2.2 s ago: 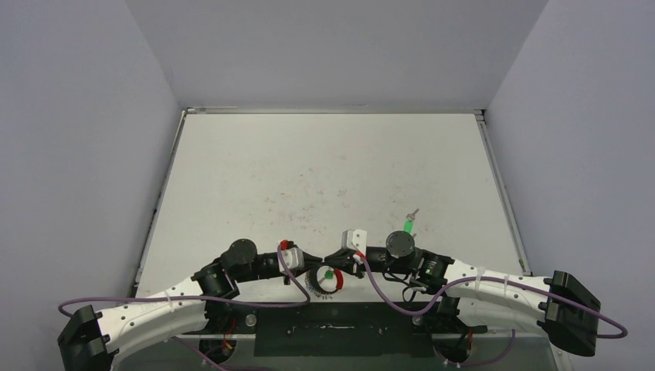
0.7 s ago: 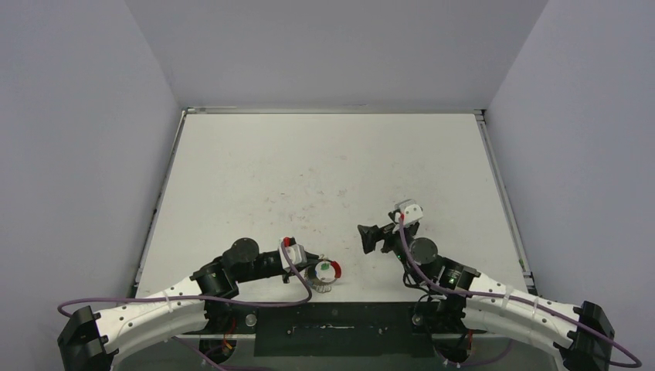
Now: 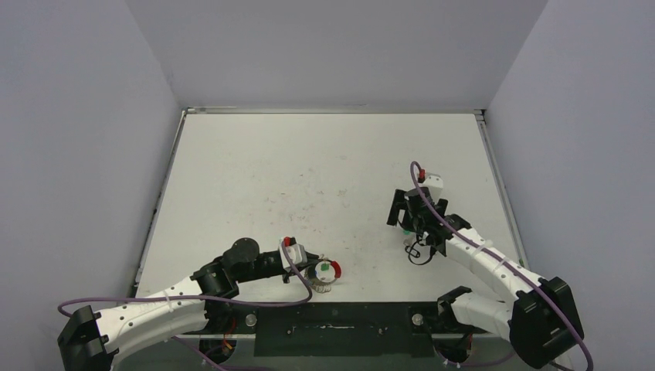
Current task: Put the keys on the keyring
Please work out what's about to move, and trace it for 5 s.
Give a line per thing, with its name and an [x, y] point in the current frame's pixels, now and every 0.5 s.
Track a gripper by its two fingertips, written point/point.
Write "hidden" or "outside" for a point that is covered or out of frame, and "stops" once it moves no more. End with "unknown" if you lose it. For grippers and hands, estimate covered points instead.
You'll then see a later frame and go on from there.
key with green tag: [410, 221] [410, 221] [410, 221] [410, 221] [410, 221] [405, 217] [391, 205] hidden [356, 228] [345, 243] [337, 255]
robot's right gripper: [392, 216]/[423, 222] [408, 220]/[425, 228] [405, 221]/[415, 226] [410, 216]/[417, 219] [412, 217]/[414, 218] [413, 210]/[415, 211] [381, 195]/[383, 195] [369, 207]/[371, 206] [356, 217]/[358, 215] [342, 238]/[343, 236] [334, 255]/[334, 252]

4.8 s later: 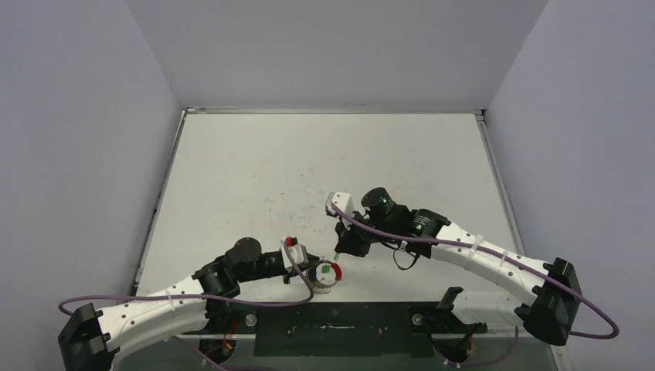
robot's right gripper: [335, 250]/[336, 248] [331, 260]/[331, 257] [326, 260]/[326, 258] [321, 260]/[321, 258] [321, 256]/[322, 254] [324, 250]/[324, 248] [327, 251]/[327, 249] [330, 254]/[331, 251] [326, 255]/[326, 252] [323, 258]/[324, 256] [322, 259]/[323, 257]

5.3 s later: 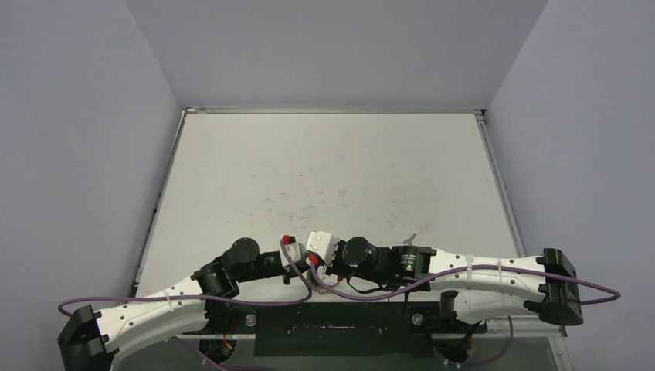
robot's right gripper: [323, 257]/[323, 255] [322, 255]/[323, 253] [321, 257]/[322, 254] [325, 253]/[326, 250] [326, 253]/[327, 250] [326, 254]/[327, 252] [326, 255]/[327, 252] [324, 256]/[325, 253] [325, 251]/[326, 249] [325, 254]/[326, 252] [341, 243]/[343, 241]

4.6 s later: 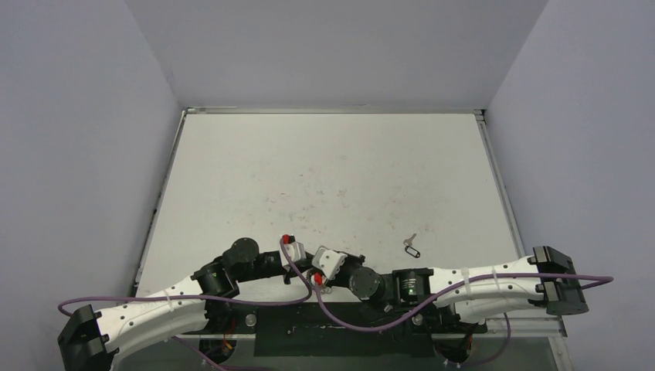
robot's right gripper: [326, 253]/[327, 250] [341, 243]/[343, 241] [340, 238]/[340, 236] [329, 257]/[329, 254] stops

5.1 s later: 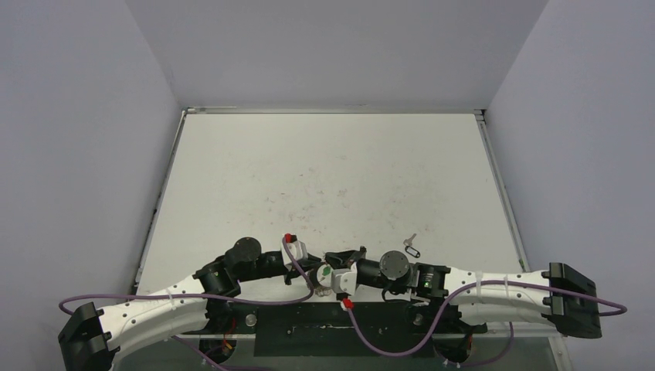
robot's right gripper: [324, 257]/[325, 255] [325, 259]/[325, 256] [326, 262]/[326, 260] [323, 261]/[323, 258] [323, 256]/[323, 253] [323, 256]/[323, 253] [325, 254]/[325, 251] [327, 255]/[327, 252] [329, 262]/[331, 242] [333, 253]/[335, 237] [322, 262]/[321, 251]

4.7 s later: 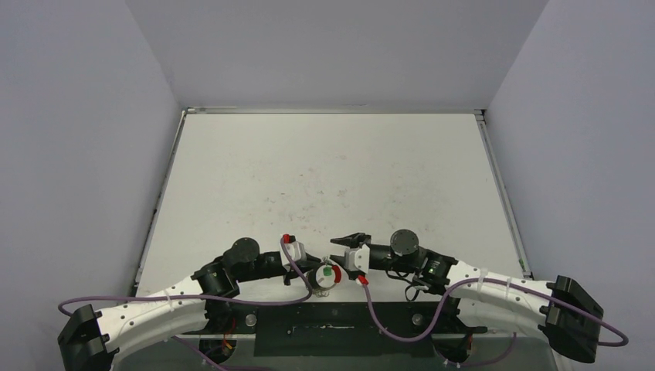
large metal keyring with red grip: [324, 277] [324, 277] [323, 279] [325, 279] [330, 267] [327, 256] [327, 275] [324, 284] [325, 284] [327, 283] [329, 276]
key with green tag: [327, 269] [327, 270] [327, 272] [328, 272] [332, 260] [331, 252] [330, 271] [326, 276] [327, 278] [328, 279] [324, 274]
key with green tag: [326, 271] [326, 272] [327, 274] [328, 274] [332, 261] [331, 253] [330, 272] [326, 277] [327, 279] [328, 280] [324, 275]
key with blue tag: hidden hidden hidden hidden [312, 273] [313, 255] hidden [317, 278] hidden hidden hidden
robot's left gripper: [321, 260]/[321, 263] [321, 262]/[322, 264] [321, 263]/[321, 265] [321, 263]/[321, 266] [319, 249]/[323, 262] [315, 240]/[322, 258] [320, 246]/[323, 257] [320, 252]/[322, 264] [317, 259]/[319, 269] [321, 263]/[322, 269] [322, 264]/[322, 267]
robot's right gripper: [329, 255]/[330, 241] [323, 263]/[321, 253] [323, 264]/[321, 256] [323, 262]/[322, 259] [330, 247]/[330, 244] [330, 242]/[331, 240] [327, 258]/[327, 256] [321, 264]/[322, 261] [321, 266]/[321, 263] [321, 265]/[321, 262] [319, 267]/[321, 249]

